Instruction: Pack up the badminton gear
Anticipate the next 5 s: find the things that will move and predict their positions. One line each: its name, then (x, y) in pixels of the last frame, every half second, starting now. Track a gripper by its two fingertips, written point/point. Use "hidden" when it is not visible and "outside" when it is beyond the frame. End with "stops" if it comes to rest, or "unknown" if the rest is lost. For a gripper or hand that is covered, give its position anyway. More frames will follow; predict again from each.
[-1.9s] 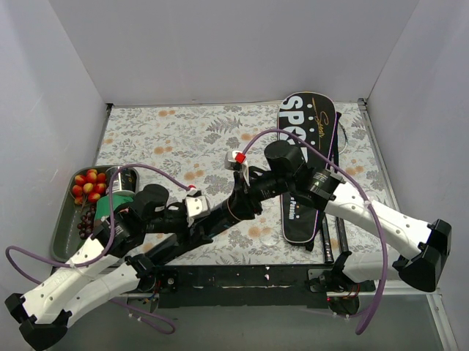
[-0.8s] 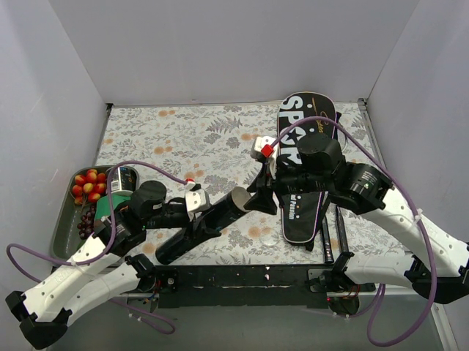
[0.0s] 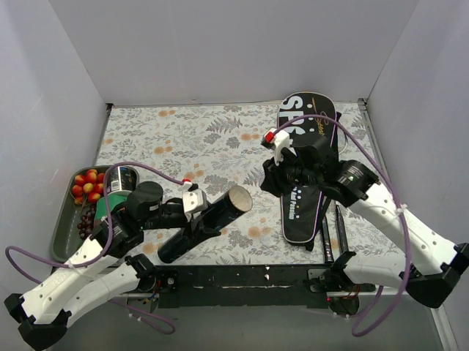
clear plastic tube lid: (270, 236) (270, 236) (270, 236) hidden hidden hidden hidden (262, 159) (251, 169) (246, 180) (241, 191)
robot's right gripper: (260, 187)/(265, 182) (269, 221)/(273, 218) (264, 237)/(270, 233) (261, 245)/(267, 240) (262, 244)/(264, 242) (262, 242)/(262, 242) (242, 193)/(242, 193) (261, 158)/(261, 158) (252, 179)/(252, 179) (244, 198)/(244, 198) (239, 208)/(239, 208)

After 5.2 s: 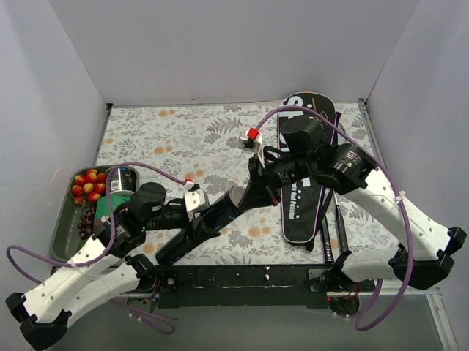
black shuttlecock tube: (202, 226) (201, 227) (201, 227) (197, 233) (196, 235) (198, 231) (202, 228) (203, 228) (203, 227) (201, 229) (196, 234)
clear plastic tube lid: (239, 196) (237, 197) (238, 199) (239, 206) (240, 210) (237, 205) (237, 203) (237, 202) (238, 202) (238, 204) (237, 210)
robot's left gripper: (216, 212)/(221, 233) (214, 213)/(220, 234) (215, 213)/(220, 234) (214, 217)/(218, 238) (212, 221)/(216, 242) (212, 218)/(216, 239) (214, 214)/(218, 236) (214, 214)/(218, 236) (215, 213)/(219, 235) (214, 214)/(219, 236) (210, 219)/(215, 241)
robot's right gripper: (238, 208)/(238, 208) (234, 206)/(234, 206) (236, 208)/(236, 208) (235, 216)/(235, 216) (235, 228)/(235, 221) (230, 216)/(231, 209) (233, 195)/(236, 189) (239, 190)/(239, 190) (244, 203)/(244, 203) (241, 206)/(241, 206) (236, 215)/(236, 215)

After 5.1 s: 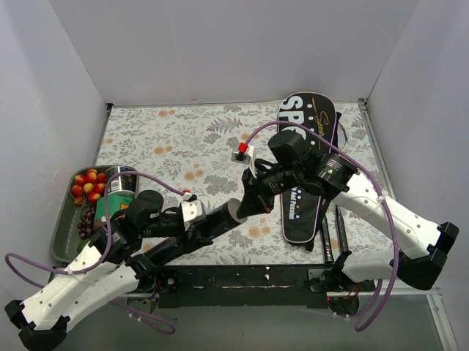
black shuttlecock tube: (195, 235) (195, 234) (201, 222) (212, 197) (196, 180) (176, 165) (167, 159) stops
clear plastic tube lid: (237, 211) (237, 210) (242, 192) (253, 156) hidden hidden hidden hidden hidden (168, 116) (168, 116)
robot's left gripper: (210, 220)/(214, 241) (209, 220)/(214, 242) (214, 213)/(219, 234) (226, 178)/(238, 194) (189, 134)/(206, 139) (164, 141)/(180, 139) (158, 143)/(177, 142) (157, 119)/(182, 118) (223, 133)/(249, 140) (220, 181)/(244, 189) (218, 180)/(241, 189)
robot's right gripper: (236, 216)/(236, 216) (232, 217)/(232, 217) (234, 185)/(236, 181) (271, 155)/(275, 152) (280, 181)/(282, 180) (273, 199)/(275, 198) (267, 206)/(273, 202) (266, 201)/(278, 194) (308, 169)/(330, 172) (324, 166)/(332, 169) (320, 165)/(330, 168)

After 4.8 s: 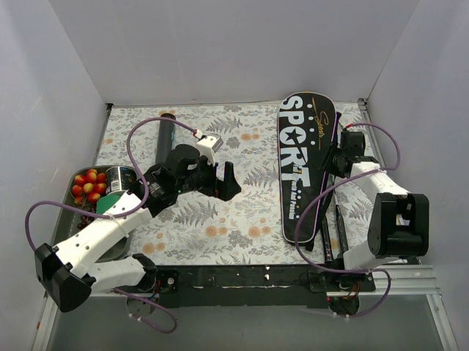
black SPORT racket bag: (306, 167) (306, 167) (305, 166) (304, 165) (286, 166) (256, 169) (235, 173) (232, 174) (230, 175) stops
robot's left gripper: (218, 180)/(241, 189) (218, 180)/(241, 190) (218, 181)/(241, 190) (216, 181)/(240, 190) (213, 179)/(237, 190) (218, 185)/(244, 196) (219, 192)/(248, 199) (213, 199)/(242, 202) (210, 202)/(238, 205) (214, 202)/(242, 205) (215, 200)/(235, 203)
robot's right gripper: (322, 167)/(331, 170) (320, 167)/(329, 170) (321, 169)/(326, 171) (322, 169)/(322, 169) (294, 156)/(294, 156) (265, 158)/(265, 158) (245, 163)/(245, 163) (242, 164)/(242, 164) (240, 165)/(240, 165) stops

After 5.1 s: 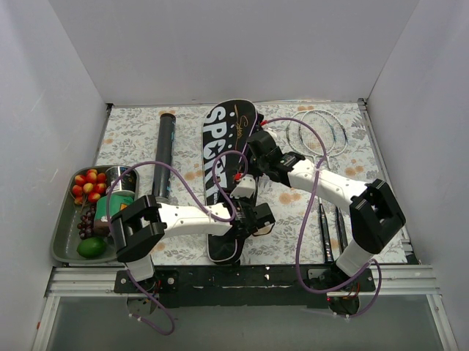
black SPORT racket bag: (229, 179) (229, 176) (227, 170) (228, 169) (231, 171) (233, 173) (234, 174) (234, 173) (233, 169) (230, 163) (233, 162)
white badminton racket (first): (328, 179) (328, 179) (328, 179) (328, 179) (328, 179) (328, 179) (334, 180) (337, 169) (304, 154) (289, 186) (277, 214)
white badminton racket (second): (315, 181) (315, 181) (315, 181) (315, 181) (315, 181) (315, 181) (302, 174) (291, 169) stops
robot's left gripper: (217, 200)/(232, 202) (220, 200)/(222, 200) (206, 188)/(209, 188) (211, 189)/(213, 189) (214, 192)/(217, 192) (216, 193)/(218, 193) (215, 192)/(218, 193) (215, 192)/(217, 192) (216, 188)/(218, 189) (215, 179)/(217, 179) (216, 179)/(218, 179)
robot's right gripper: (238, 168)/(238, 168) (237, 168)/(237, 168) (258, 156)/(269, 159) (315, 172)/(326, 175) (325, 183)/(337, 186) (329, 188)/(340, 191) (334, 187)/(334, 187) (335, 176)/(335, 176) (304, 159)/(304, 159) (289, 193)/(289, 193) (279, 218)/(279, 218)

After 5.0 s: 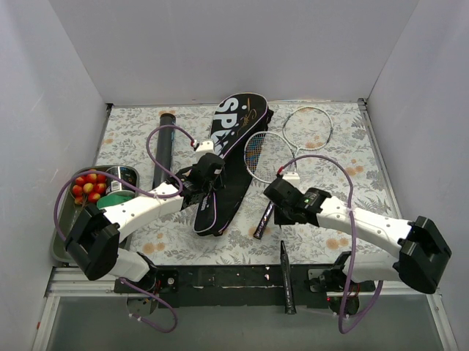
black shuttlecock tube: (164, 159) (164, 159) (164, 159) (164, 159) (164, 159) (164, 159) (164, 159) (164, 159) (162, 159) (157, 160) (151, 160)
clear plastic tube lid: (168, 116) (168, 116) (168, 116) (168, 116) (168, 116) (168, 116) (168, 116) (168, 116) (166, 116) (159, 116) (152, 117)
black SPORT racket bag: (233, 162) (223, 170) (221, 178) (214, 178) (213, 179) (213, 180) (213, 181) (212, 182) (210, 183) (206, 185) (202, 187)
white badminton racket (first): (276, 216) (244, 192) (230, 176) (224, 172) (223, 171) (224, 171) (223, 173) (222, 174) (220, 175) (214, 177) (208, 179)
robot's left gripper: (216, 179)/(218, 179) (215, 193)/(217, 192) (217, 202)/(219, 202) (219, 202)/(221, 202) (220, 205)/(222, 205) (219, 209)/(221, 209) (218, 210)/(220, 210) (215, 210)/(217, 210) (214, 210)/(216, 210) (212, 210)/(214, 210) (211, 215)/(213, 215)
robot's right gripper: (279, 219)/(279, 219) (248, 198)/(248, 198) (233, 178)/(233, 178) (225, 173)/(228, 173) (237, 172)/(250, 171) (255, 215)/(266, 213) (251, 226)/(260, 224) (249, 229)/(255, 228) (247, 233)/(254, 231) (246, 236)/(249, 235) (237, 236)/(241, 235)

